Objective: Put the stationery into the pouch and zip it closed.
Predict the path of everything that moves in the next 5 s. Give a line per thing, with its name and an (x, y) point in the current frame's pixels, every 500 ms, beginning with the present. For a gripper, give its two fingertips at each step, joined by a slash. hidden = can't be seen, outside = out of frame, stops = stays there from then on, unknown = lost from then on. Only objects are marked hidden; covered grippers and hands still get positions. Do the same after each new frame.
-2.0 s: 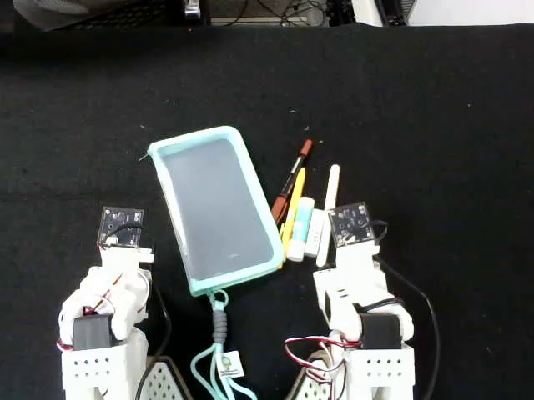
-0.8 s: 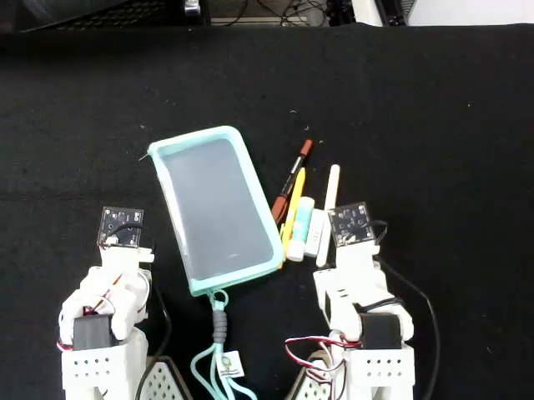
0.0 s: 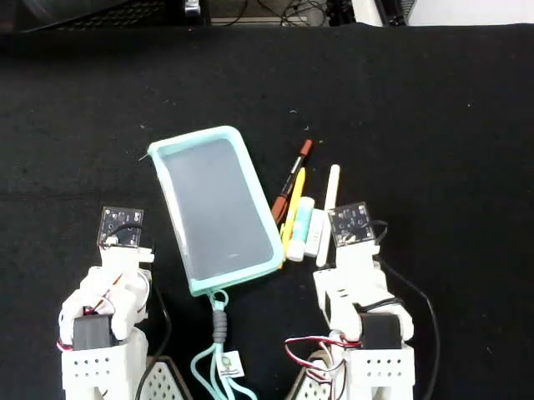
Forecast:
left gripper: (136, 262)/(144, 262) (136, 262)/(144, 262) (149, 262)/(158, 264) (129, 261)/(138, 262) (128, 261)/(136, 262) (127, 261)/(135, 262) (125, 261)/(133, 262) (125, 261)/(133, 262) (125, 261)/(133, 262) (125, 261)/(133, 262) (131, 258)/(146, 259)
right gripper: (340, 258)/(347, 257) (340, 258)/(347, 257) (340, 258)/(347, 257) (309, 263)/(316, 260) (281, 272)/(288, 267) (253, 280)/(260, 273) (224, 288)/(232, 280) (228, 282)/(239, 269) (231, 276)/(245, 258) (243, 282)/(258, 262) (245, 290)/(259, 270)

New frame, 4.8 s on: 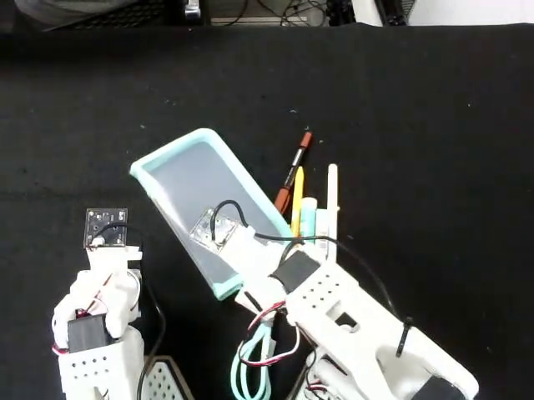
mint zippered pouch: (212, 212) (212, 212) (211, 206) (206, 190) (203, 177) (203, 174) (203, 174) (203, 170) (205, 164) (202, 158) (200, 155)
red and black marker: (292, 174) (292, 174) (292, 173) (292, 167) (293, 160) (294, 157) (294, 157) (295, 153) (297, 148) stops
left gripper: (125, 261)/(133, 262) (139, 254)/(166, 256) (144, 245)/(182, 247) (145, 241)/(186, 245) (149, 241)/(195, 247) (150, 240)/(200, 247) (157, 241)/(209, 248) (157, 235)/(209, 242) (159, 229)/(210, 236) (163, 230)/(199, 236) (160, 232)/(186, 236)
right gripper: (247, 288)/(261, 267) (242, 294)/(256, 273) (232, 288)/(247, 267) (222, 267)/(238, 247) (216, 253)/(234, 233) (218, 249)/(235, 229) (225, 244)/(244, 226) (230, 240)/(248, 222) (232, 238)/(249, 221) (232, 238)/(249, 221) (231, 247)/(249, 229)

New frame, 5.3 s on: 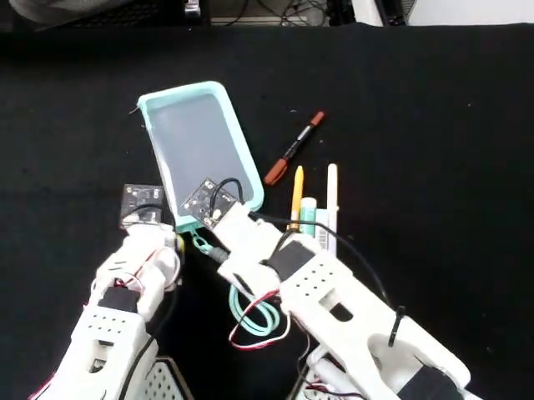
red and black marker: (295, 148) (295, 148) (295, 148) (295, 148) (295, 148) (299, 145) (304, 141) stops
left gripper: (156, 233)/(182, 237) (146, 230)/(173, 232) (140, 226)/(172, 227) (134, 222)/(173, 222) (124, 218)/(169, 218) (124, 217)/(172, 217) (126, 204)/(184, 205) (122, 180)/(188, 180) (123, 183)/(184, 184) (123, 186)/(179, 188) (118, 186)/(176, 185)
right gripper: (230, 256)/(248, 238) (219, 262)/(236, 242) (218, 261)/(234, 240) (218, 257)/(235, 238) (213, 247)/(229, 229) (220, 234)/(232, 222) (230, 209)/(236, 203) (217, 180)/(224, 174) (209, 182)/(216, 176) (201, 184)/(208, 178) (198, 185)/(204, 178)

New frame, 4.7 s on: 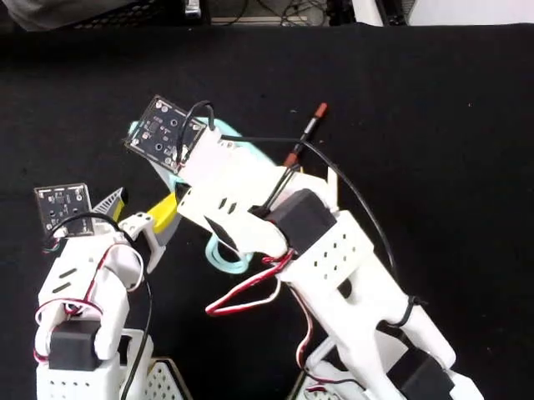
mint zippered pouch: (201, 155) (200, 153) (200, 154) (196, 157) (179, 166) (172, 169) (183, 157) (185, 156) stops
left gripper: (124, 188)/(178, 190) (115, 185)/(175, 182) (113, 188)/(176, 184) (112, 180)/(169, 185) (114, 177)/(124, 178) (106, 168)/(115, 170) (122, 142)/(129, 143) (127, 137)/(134, 137) (131, 133)/(139, 133) stops
right gripper: (198, 185)/(204, 178) (198, 185)/(204, 178) (198, 185)/(204, 178) (189, 192)/(196, 185) (185, 197)/(192, 190) (227, 169)/(234, 162) (245, 162)/(252, 155) (248, 162)/(254, 155) (249, 162)/(256, 156) (249, 164)/(256, 157) (249, 170)/(263, 158)

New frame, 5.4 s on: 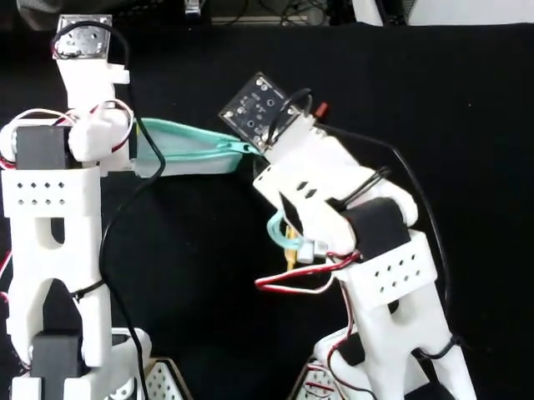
white pen: hidden hidden (332, 216) (333, 218) (325, 212) (305, 190) (289, 173) hidden hidden hidden hidden
right gripper: (256, 164)/(283, 144) (283, 168)/(309, 154) (310, 172)/(335, 163) (317, 172)/(333, 167) (313, 167)/(324, 162) (297, 154)/(314, 144) (275, 145)/(298, 127) (230, 147)/(262, 115) (184, 150)/(226, 104) (215, 154)/(257, 119) (297, 159)/(332, 152)

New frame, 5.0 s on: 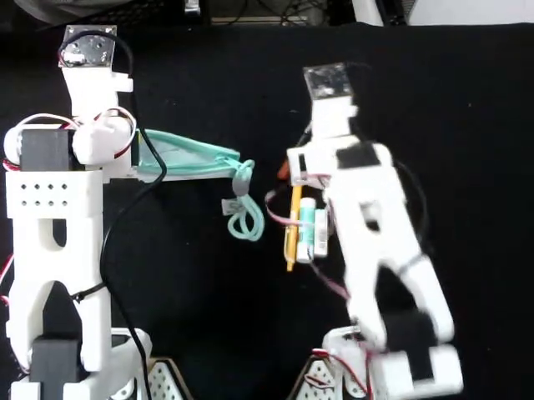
red and black marker: (303, 141) (303, 141) (303, 142) (305, 143) (310, 127) (293, 76) (202, 104) (208, 143) (241, 179) (274, 216) (200, 180)
right gripper: (297, 159)/(332, 152) (303, 132)/(334, 131) (299, 123)/(326, 125) (300, 123)/(314, 123) (307, 102)/(315, 102) (287, 53)/(299, 50) (186, 69)/(203, 57) (188, 111)/(209, 94) (221, 157)/(246, 136) (254, 202)/(282, 178) (184, 171)/(202, 151)

